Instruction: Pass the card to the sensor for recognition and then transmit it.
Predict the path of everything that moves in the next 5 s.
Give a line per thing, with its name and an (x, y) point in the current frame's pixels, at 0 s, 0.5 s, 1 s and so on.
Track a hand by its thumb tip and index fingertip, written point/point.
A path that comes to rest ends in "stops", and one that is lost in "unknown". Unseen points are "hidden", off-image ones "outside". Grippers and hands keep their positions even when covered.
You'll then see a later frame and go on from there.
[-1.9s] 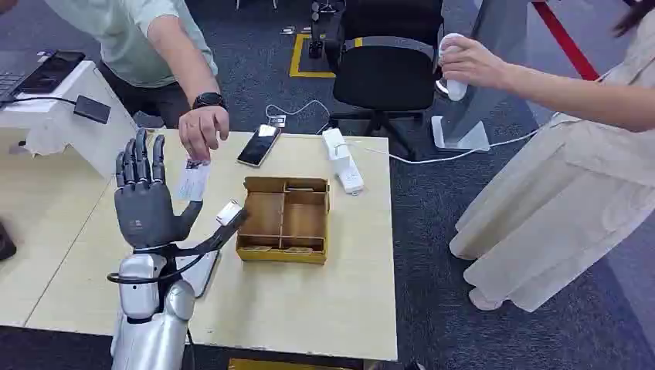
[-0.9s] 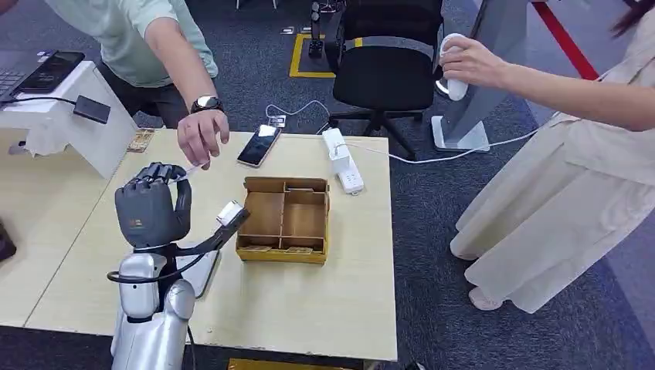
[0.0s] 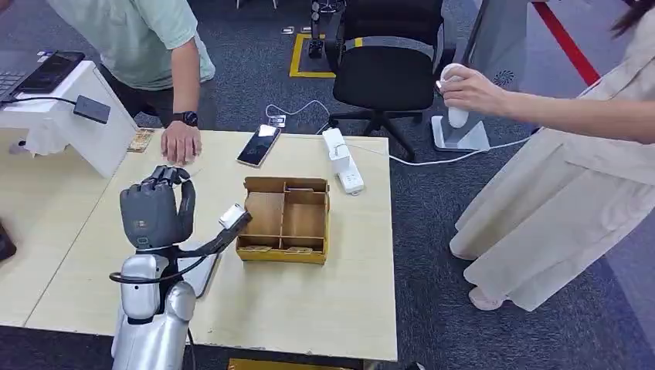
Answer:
white ID card: (184, 180) (189, 192) (190, 205) (192, 217) (191, 230) (184, 244) (176, 257) (178, 257) (179, 250) (181, 211) (172, 189)
robot hand: (187, 182)/(187, 175) (190, 195)/(189, 189) (186, 209)/(184, 202) (182, 222)/(179, 215) (179, 236)/(174, 228) (176, 249)/(170, 242) (169, 265)/(164, 258) (170, 265)/(165, 258) (170, 257)/(166, 248) (177, 218)/(170, 211) (169, 196)/(163, 190)
human hand on the left: (165, 152)/(171, 162) (162, 154)/(173, 166) (161, 155)/(173, 167) (161, 156)/(173, 168) (160, 156)/(173, 169) (160, 156)/(172, 170) (161, 156)/(173, 170) (161, 157)/(173, 170) (162, 157)/(173, 170) (161, 140)/(177, 154) (168, 139)/(194, 150)
human hand on the right: (446, 72)/(440, 86) (445, 84)/(441, 95) (447, 92)/(438, 107) (449, 101)/(435, 119) (451, 110)/(433, 132) (453, 126)/(437, 149) (453, 131)/(437, 153) (443, 101)/(434, 116) (434, 73)/(430, 81) (428, 56)/(423, 65) (419, 36)/(413, 47)

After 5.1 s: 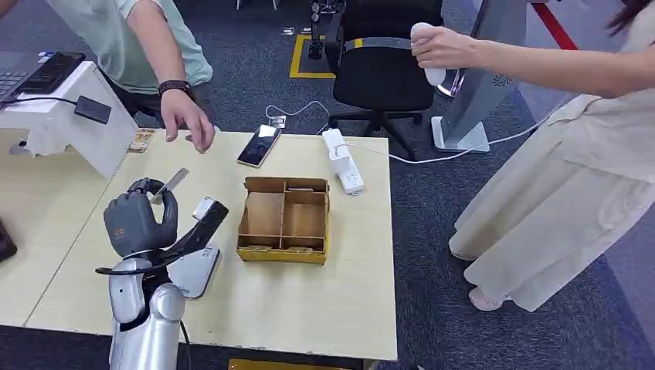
white ID card: (170, 185) (166, 171) (170, 161) (174, 152) (177, 145) (179, 146) hidden hidden hidden hidden hidden
robot hand: (167, 192)/(161, 186) (163, 178)/(157, 172) (174, 182)/(151, 159) (185, 186)/(146, 146) (193, 191)/(142, 138) (194, 201)/(148, 148) (201, 219)/(164, 165) (208, 236)/(181, 180) (217, 250)/(200, 193) (226, 283)/(226, 225) (231, 305)/(237, 247)
human hand on the left: (170, 139)/(199, 150) (172, 148)/(184, 166) (173, 147)/(183, 161) (174, 147)/(181, 157) (174, 147)/(178, 154) (168, 151)/(172, 158) (168, 153)/(173, 163) stops
human hand on the right: (417, 32)/(411, 43) (417, 25)/(412, 35) (423, 27)/(419, 38) (429, 30)/(425, 41) (437, 37)/(433, 48) (454, 61)/(450, 73) (467, 77)/(463, 89) (479, 92)/(474, 105) (486, 103)/(482, 116) (490, 102)/(486, 114) (490, 85)/(485, 98)

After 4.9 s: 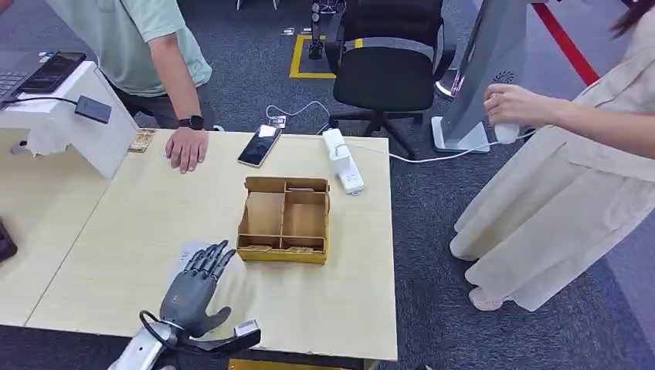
robot hand: (227, 309)/(234, 250) (245, 288)/(246, 231) (261, 283)/(260, 224) (263, 288)/(264, 230) (264, 279)/(266, 222) (265, 271)/(268, 216) (263, 274)/(268, 220) (255, 271)/(261, 217) (253, 269)/(258, 215) (255, 265)/(258, 225) (254, 257)/(255, 242)
human hand on the right: (490, 88)/(485, 100) (488, 76)/(483, 89) (484, 85)/(480, 97) (471, 82)/(466, 93) (462, 73)/(457, 85) (455, 77)/(450, 89) (446, 78)/(441, 90) stops

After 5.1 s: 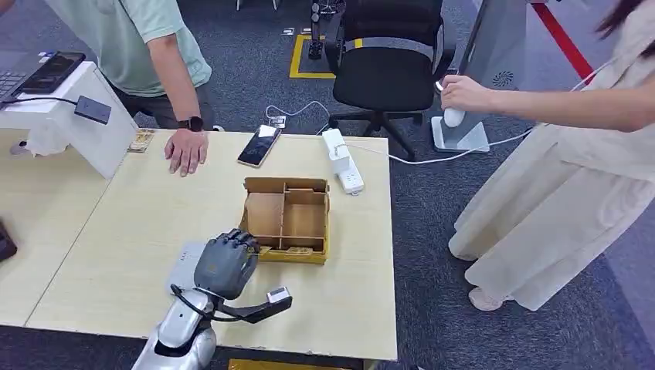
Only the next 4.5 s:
white ID card: hidden hidden hidden (176, 146) (176, 139) (186, 126) (183, 138) (173, 144) stops
tan patterned card: (259, 249) (257, 248) (253, 236) (241, 202) (219, 166) (201, 150) (177, 153) (159, 158) stops
robot hand: (254, 256)/(255, 245) (255, 252)/(257, 242) (255, 237)/(256, 229) (244, 204)/(243, 196) (221, 169)/(220, 160) (204, 152)/(202, 144) (178, 156)/(174, 148) (157, 160)/(154, 152) (155, 160)/(151, 154) (167, 171)/(137, 126)
human hand on the left: (167, 157)/(172, 172) (167, 157)/(172, 172) (167, 156)/(172, 172) (168, 146)/(173, 166) (169, 128)/(181, 145) (175, 124)/(191, 136) (186, 142)/(186, 151) (174, 153)/(171, 160) (164, 153)/(164, 160) (167, 152)/(168, 158)
human hand on the right: (447, 79)/(442, 90) (449, 46)/(442, 57) (447, 14)/(439, 26) (433, 1)/(425, 9) (415, 0)/(408, 6) (401, 3)/(394, 13) (394, 6)/(388, 20) (399, 2)/(393, 14) (404, 0)/(398, 10) (409, 2)/(403, 12)

